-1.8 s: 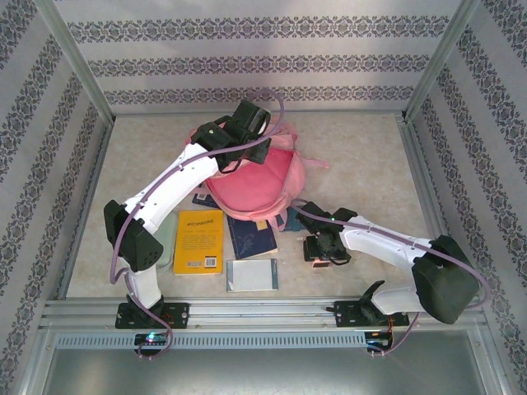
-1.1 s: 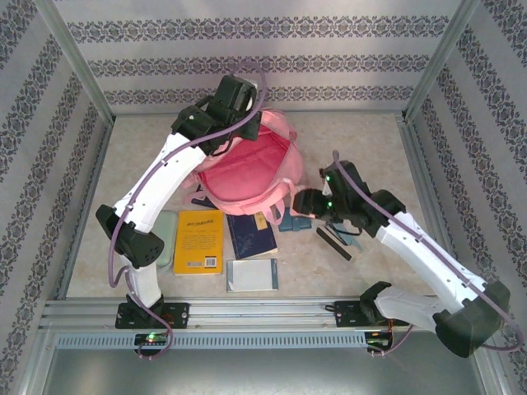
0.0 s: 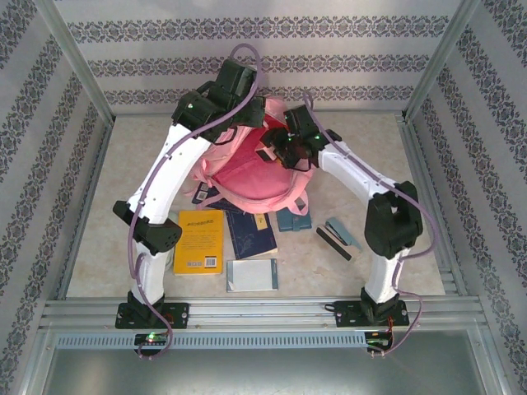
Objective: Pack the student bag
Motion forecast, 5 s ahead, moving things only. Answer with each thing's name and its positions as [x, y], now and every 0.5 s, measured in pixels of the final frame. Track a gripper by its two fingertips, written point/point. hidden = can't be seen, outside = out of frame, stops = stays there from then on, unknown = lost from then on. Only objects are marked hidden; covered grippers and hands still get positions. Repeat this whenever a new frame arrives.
pink backpack: [250, 159] [249, 160] [248, 160] [248, 161] [249, 165] [250, 170] [251, 175] stops
blue and black stapler: [339, 239] [339, 239] [339, 239] [339, 239] [339, 239] [339, 239] [339, 239] [332, 249] stops
robot's left gripper: [254, 109]/[254, 109] [257, 108]/[257, 108] [253, 106]/[253, 106] [249, 106]/[249, 106] [258, 113]/[258, 113] [269, 130]/[269, 130] [268, 133]/[268, 133] stops
robot's right gripper: [265, 143]/[277, 157] [246, 131]/[263, 145] [240, 131]/[263, 143] [267, 133]/[290, 139] [321, 183]/[345, 192] [335, 208]/[360, 221] [335, 222]/[359, 239] [319, 234]/[342, 251] [313, 252]/[341, 259] [319, 251]/[336, 254] [323, 251]/[338, 255]

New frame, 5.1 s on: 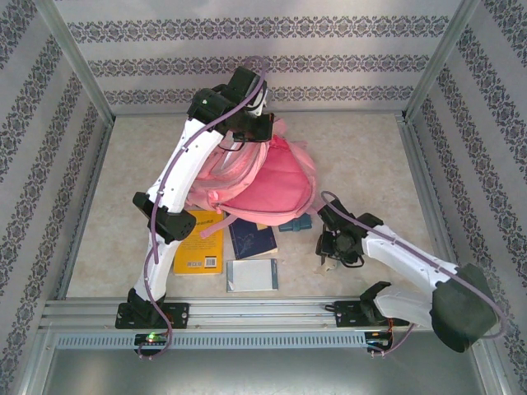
pink backpack: [251, 175] [248, 173] [244, 171] [241, 169] [238, 166] [236, 164] [235, 169] [234, 175] [236, 179] stops
blue and black stapler: [329, 249] [303, 215] [277, 181] hidden hidden hidden hidden hidden hidden hidden hidden
mint green pencil case: hidden hidden [164, 239] [164, 239] [164, 239] [164, 239] [163, 250] [163, 257] [162, 258] [158, 259] [157, 259]
yellow book: [198, 242] [198, 242] [198, 242] [198, 242] [198, 242] [198, 242] [199, 255] [200, 264] stops
robot's left gripper: [266, 135]/[267, 135] [262, 133]/[262, 133] [254, 127]/[255, 127] [253, 122]/[253, 122] [249, 117]/[249, 117] [246, 115]/[246, 115] [251, 120]/[251, 120] [250, 118]/[251, 118] [218, 122]/[234, 119] [189, 171]/[208, 171] [192, 246]/[199, 244]
robot's right gripper: [324, 251]/[339, 255] [333, 226]/[349, 232] [286, 181]/[298, 187] [243, 171]/[254, 178] [215, 158]/[232, 171] [216, 157]/[234, 168] [259, 157]/[276, 165] [266, 176]/[284, 180] [276, 197]/[297, 198] [282, 212]/[304, 212] [284, 215]/[306, 215]

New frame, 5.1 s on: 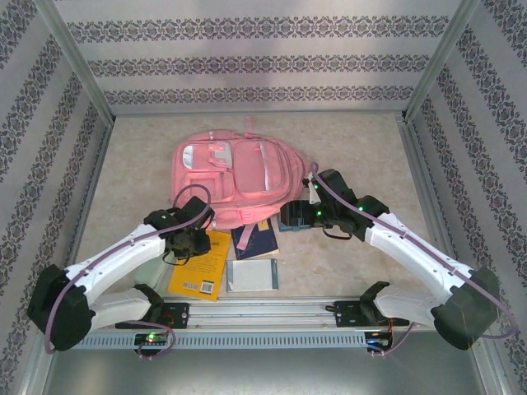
pink backpack: [238, 179] [239, 179] [245, 170] stops
mint green pencil case: [157, 259] [156, 262] [156, 262] [155, 262] [158, 254] [168, 242] [168, 242] [170, 241] [176, 225] [183, 204] [197, 186]
yellow book: [200, 264] [207, 259] [219, 249] stops
navy book with yellow label: [253, 233] [259, 232] [270, 227] stops
white notepad with gray edges: [252, 275] [255, 276] [268, 275] stops
teal wallet: [294, 218] [294, 218] [301, 208] stops
robot's left gripper: [198, 250]/[203, 249] [210, 250]/[215, 249] [204, 230]/[222, 227] [155, 254]/[178, 243] [168, 250]/[190, 240] [179, 218]/[199, 206] [150, 236]/[180, 225] [155, 248]/[185, 240] [167, 249]/[185, 242] [164, 234]/[181, 224] [200, 192]/[212, 179]
robot's right gripper: [284, 215]/[306, 215] [285, 215]/[307, 216] [284, 217]/[307, 218] [283, 220]/[305, 222] [282, 221]/[304, 223] [281, 221]/[303, 223] [280, 223]/[303, 226] [281, 224]/[304, 227] [281, 225]/[304, 228] [279, 211]/[301, 214] [260, 191]/[279, 192]

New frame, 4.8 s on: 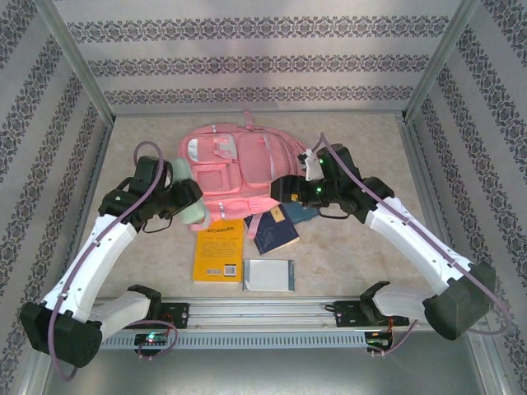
mint green pencil case: [188, 192] [210, 176] [228, 164] [228, 160] [245, 156] [300, 159] [343, 179] [349, 184] [348, 176] hidden hidden
robot's left gripper: [183, 204]/[198, 194] [221, 186]/[230, 171] [231, 180]/[238, 164] [232, 176]/[238, 159] [234, 176]/[243, 155] [241, 160]/[266, 149] [262, 153]/[277, 148] [274, 153]/[277, 151] [263, 136]/[263, 136] [243, 132]/[243, 132] [254, 153]/[264, 154]
robot's right gripper: [271, 192]/[290, 197] [238, 206]/[256, 194] [232, 192]/[255, 179] [231, 183]/[243, 178] [238, 180]/[248, 176] [311, 173]/[322, 174] [337, 201]/[348, 203] [343, 206]/[354, 208] [341, 191]/[351, 194] [318, 175]/[325, 178] [282, 175]/[286, 181]

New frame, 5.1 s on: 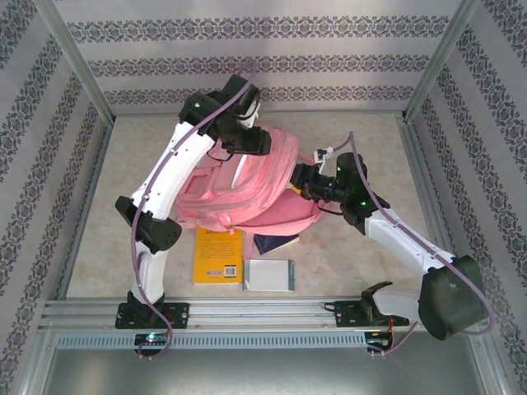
pink backpack: [245, 182] [249, 183] [249, 184] [249, 184] [247, 184] [244, 183] [244, 182] [245, 180] [233, 174] [221, 168] [210, 163]
mint green pencil case: hidden [282, 175] [282, 176] [285, 174] [283, 181] [268, 182] hidden hidden hidden hidden hidden
robot's left gripper: [248, 149]/[265, 151] [267, 152]/[291, 159] [272, 160]/[289, 166] [282, 164]/[282, 164] [260, 150]/[260, 150] [248, 141]/[248, 141] [249, 142]/[249, 142] [250, 142]/[250, 142] [247, 137]/[247, 138] [223, 117]/[223, 117] [229, 127]/[229, 127]
robot's right gripper: [281, 174]/[285, 180] [280, 174]/[283, 180] [280, 175]/[283, 181] [280, 175]/[283, 181] [285, 190]/[290, 195] [271, 188]/[277, 193] [251, 170]/[257, 178] [236, 151]/[244, 169] [254, 154]/[275, 168] [300, 178]/[329, 182] [305, 200]/[312, 203]

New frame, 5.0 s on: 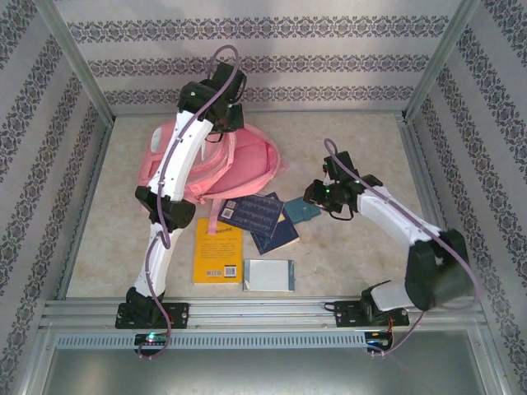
teal wallet: [301, 208] [304, 211] [306, 214] [307, 216] [307, 216] [309, 218] [315, 224] stops
robot's left gripper: [228, 125]/[228, 125] [239, 140]/[256, 140] [270, 158]/[288, 161] [296, 194]/[312, 199] [295, 201]/[312, 206] [301, 210]/[318, 214] [302, 220]/[318, 222] [294, 196]/[314, 197] [257, 204]/[278, 207] [262, 232]/[278, 231] [297, 199]/[309, 197]
robot's right gripper: [307, 198]/[314, 202] [296, 205]/[302, 209] [309, 213]/[318, 217] [328, 219]/[337, 227] [328, 230]/[337, 238] [330, 230]/[340, 239] [331, 230]/[339, 239] [330, 228]/[337, 236] [333, 223]/[342, 231] [325, 220]/[335, 229] [326, 221]/[332, 228]

